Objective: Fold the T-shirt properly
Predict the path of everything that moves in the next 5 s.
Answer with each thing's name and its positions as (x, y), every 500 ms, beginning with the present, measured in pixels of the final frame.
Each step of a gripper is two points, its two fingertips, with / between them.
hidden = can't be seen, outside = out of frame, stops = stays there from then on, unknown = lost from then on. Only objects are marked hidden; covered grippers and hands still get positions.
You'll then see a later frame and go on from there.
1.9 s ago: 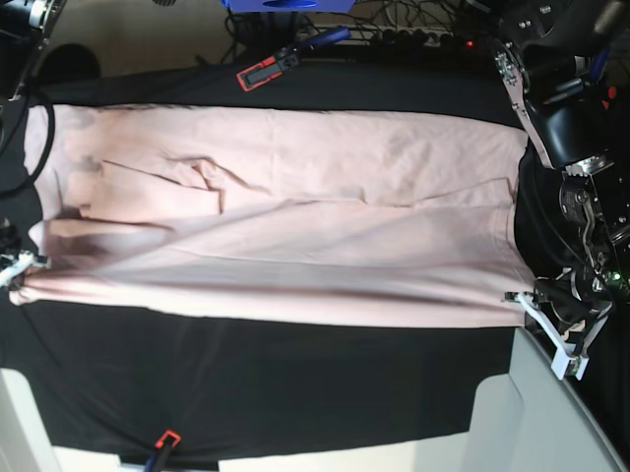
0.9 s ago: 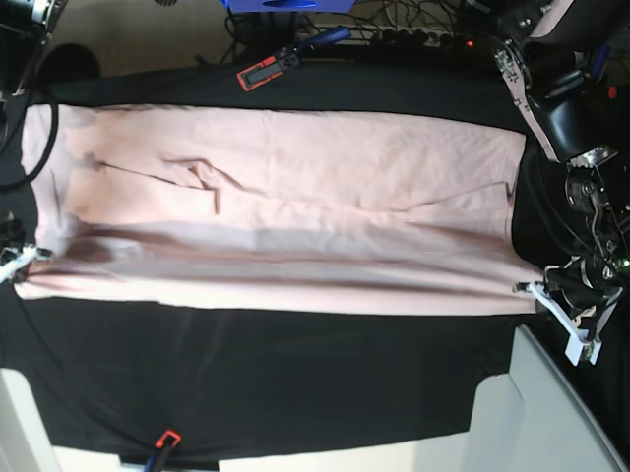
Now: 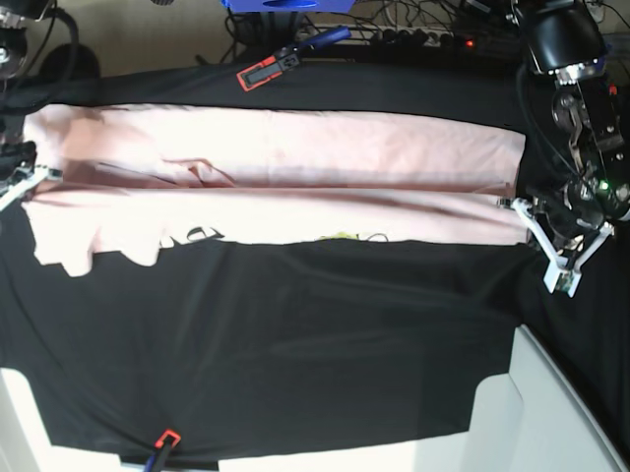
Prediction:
robot's left gripper: (531, 230)/(529, 230) (525, 191)/(523, 190) (518, 176)/(516, 175) (510, 168)/(508, 168) (509, 166)/(508, 165) (524, 173)/(499, 166) (552, 193)/(526, 190) (570, 179)/(538, 181) (526, 179)/(498, 186) (520, 174)/(492, 180) (537, 180)/(509, 189)
robot's right gripper: (30, 191)/(29, 191) (38, 162)/(37, 162) (45, 147)/(44, 147) (53, 135)/(52, 135) (57, 127)/(56, 127) (70, 130)/(40, 122) (39, 124)/(4, 111) (35, 151)/outside (47, 151)/(10, 142) stops

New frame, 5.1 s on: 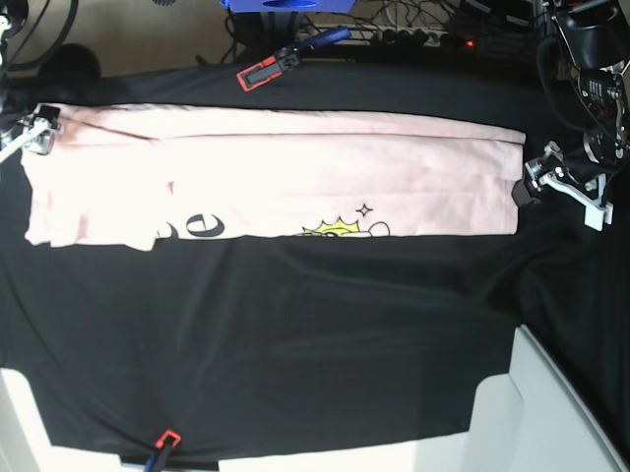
pale pink printed T-shirt: (269, 175) (269, 175) (269, 175) (270, 175) (271, 174) (257, 174) (241, 175) (218, 174) (211, 174) stops
robot's left gripper: (539, 182)/(511, 193) (524, 191)/(496, 204) (505, 191)/(477, 203) (488, 185)/(477, 189) (484, 184)/(481, 185) (493, 202)/(490, 203) (426, 198)/(423, 199) (318, 215)/(314, 216) (286, 200)/(282, 201) (281, 206)/(277, 207) (250, 237)/(226, 237)

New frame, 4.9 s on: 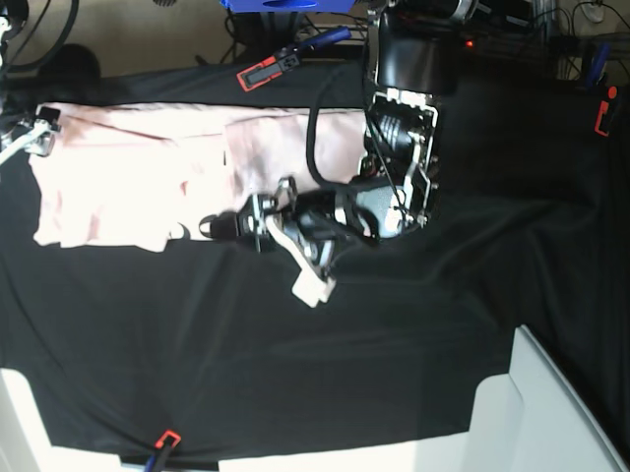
pale pink printed T-shirt: (209, 174) (209, 174) (209, 174) (209, 174) (209, 174) (209, 174) (209, 174) (209, 174) (211, 174) (218, 174) (233, 174)
robot's left gripper: (237, 221)/(214, 222) (349, 191)/(349, 191) (420, 175)/(403, 175) (495, 168)/(479, 169) (504, 147)/(486, 148) (500, 148)/(483, 149) (500, 146)/(482, 147) (496, 141)/(478, 142) (498, 140)/(481, 141) (514, 129)/(496, 129) (529, 126)/(511, 127)
robot's right gripper: (47, 148)/(10, 139) (47, 148)/(10, 139) (37, 152)/outside (35, 193)/outside (48, 188)/(11, 179) (60, 189)/(27, 173) (69, 181)/(37, 165) (79, 160)/(55, 155) (81, 157)/(78, 157) (71, 180)/(68, 181) (125, 183)/(121, 185)

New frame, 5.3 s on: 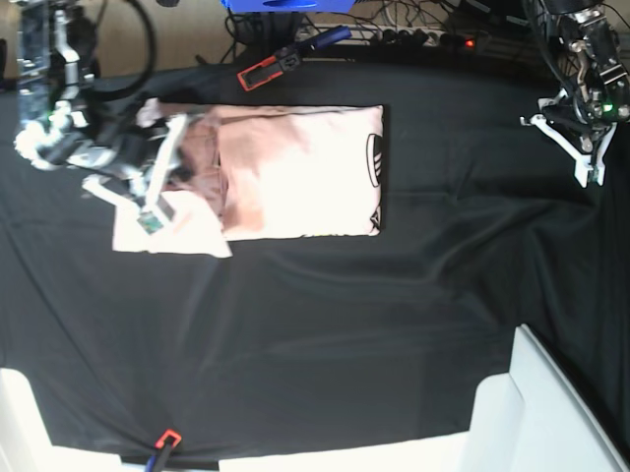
pale pink printed T-shirt: (249, 174) (281, 173) (289, 172) (293, 173) (299, 172) (303, 170) (309, 165) (314, 161) stops
robot's left gripper: (559, 122)/(542, 123) (569, 119)/(551, 119) (568, 113)/(550, 113) (568, 113)/(550, 113) (567, 113)/(550, 113) (566, 113)/(548, 112) (565, 112)/(548, 112) (568, 117)/(556, 116) (566, 127)/(556, 127) (526, 165)/(517, 164) (399, 206)/(390, 202)
robot's right gripper: (199, 168)/(195, 170) (297, 160)/(293, 162) (333, 154)/(329, 156) (342, 171)/(337, 173) (364, 155)/(360, 157) (372, 165)/(367, 167) (406, 160)/(349, 187) (310, 189)/(307, 190) (341, 186)/(341, 187) (353, 196)/(353, 196) (242, 203)/(242, 203)

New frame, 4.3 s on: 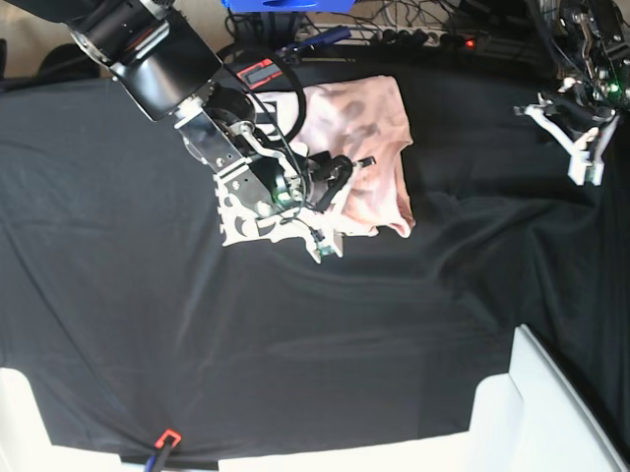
pale pink printed T-shirt: (313, 161) (313, 161) (313, 161) (313, 161) (313, 161) (313, 161) (307, 161) (304, 164) (334, 204) (329, 249) (310, 274)
robot's left gripper: (540, 132)/(531, 131) (441, 206)/(432, 202) (398, 170)/(390, 168) (477, 189)/(468, 186) (489, 142)/(438, 129) (424, 157)/(382, 147) (366, 154)/(326, 142) (334, 146)/(322, 142) (360, 191)/(353, 188) (362, 271)/(356, 263) (322, 284)/(320, 275)
robot's right gripper: (327, 182)/(327, 182) (298, 211)/(298, 211) (199, 196)/(199, 196) (204, 194)/(199, 194) (223, 199)/(178, 200) (222, 183)/(178, 183) (222, 181)/(178, 181) (222, 174)/(178, 175) (211, 171)/(168, 172) (207, 169)/(164, 171) (185, 174)/(142, 171)

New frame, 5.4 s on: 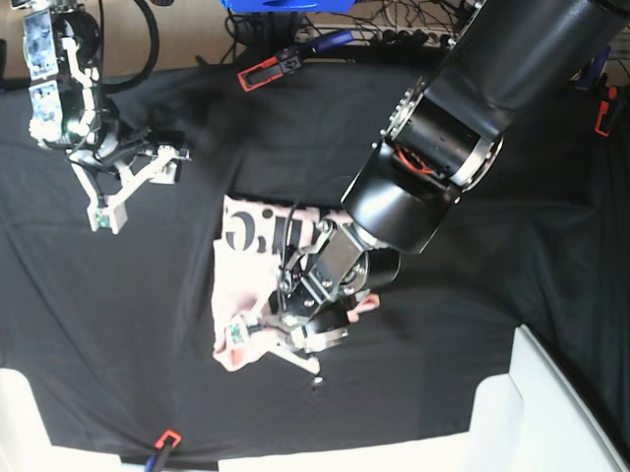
pale pink printed T-shirt: (292, 280) (293, 286) (293, 293) stops
robot's left gripper: (300, 318)/(297, 309) (304, 318)/(301, 308) (340, 443)/(309, 409) (337, 392)/(307, 357) (376, 279)/(376, 279) (367, 269)/(367, 269) (356, 258)/(356, 258) (357, 235)/(357, 235) (416, 290)/(416, 290) (459, 276)/(459, 275) (475, 203)/(474, 203)
robot's right gripper: (174, 173)/(132, 168) (174, 170)/(133, 166) (176, 168)/(134, 165) (177, 172)/(135, 168) (201, 177)/(200, 177) (247, 213)/(246, 213) (265, 239)/(265, 240) (251, 226)/(251, 226) (251, 279)/(251, 279) (155, 257)/(155, 257) (173, 149)/(173, 150)

